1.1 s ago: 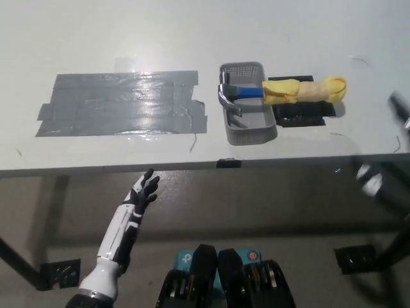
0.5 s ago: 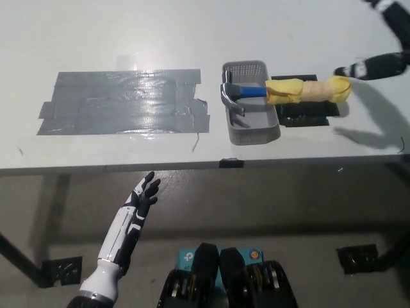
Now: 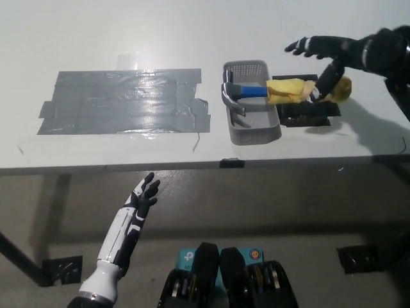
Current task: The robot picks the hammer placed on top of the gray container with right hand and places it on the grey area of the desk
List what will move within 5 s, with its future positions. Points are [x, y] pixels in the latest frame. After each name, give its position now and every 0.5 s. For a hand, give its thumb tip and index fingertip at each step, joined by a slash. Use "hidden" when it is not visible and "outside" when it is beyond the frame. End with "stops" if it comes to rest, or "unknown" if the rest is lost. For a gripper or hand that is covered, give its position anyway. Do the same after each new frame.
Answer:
hammer with yellow-wrapped handle: [286, 92] [286, 92] [286, 92] [286, 92] [286, 92] [285, 91] [283, 90] [280, 69] [263, 34] [205, 42] [149, 74]
left robot hand: [156, 200]/[152, 173] [155, 199]/[153, 173] [155, 198]/[153, 172] [156, 196]/[155, 171] [157, 192]/[155, 167] [158, 191]/[156, 166] [157, 192]/[155, 166] [157, 193]/[156, 168] [158, 195]/[158, 170] [162, 201]/[161, 173] [166, 206]/[165, 176]
right robot hand: [310, 101]/[285, 50] [304, 107]/[278, 68] [309, 113]/[283, 76] [302, 107]/[278, 69] [298, 118]/[276, 76] [298, 120]/[281, 79] [295, 118]/[283, 79] [290, 97]/[280, 57] [272, 61]/[266, 22] [217, 71]/[207, 29] [162, 101]/[148, 61]

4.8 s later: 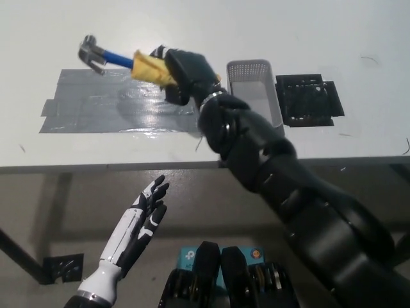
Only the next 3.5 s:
hammer with yellow-wrapped handle: [150, 69] [151, 86] [169, 114] [176, 116] [179, 117] stops
left robot hand: [165, 206]/[163, 176] [168, 206]/[166, 175] [171, 203]/[168, 171] [174, 203]/[170, 170] [176, 200]/[172, 167] [171, 189]/[173, 161] [169, 177]/[174, 152] [158, 185]/[161, 159]
right robot hand: [163, 96]/[151, 56] [163, 112]/[150, 72] [176, 135]/[165, 98] [173, 134]/[161, 88] [145, 86]/[152, 41] [142, 11]/[178, 0] [257, 33]/[305, 0] [305, 171]/[342, 91]

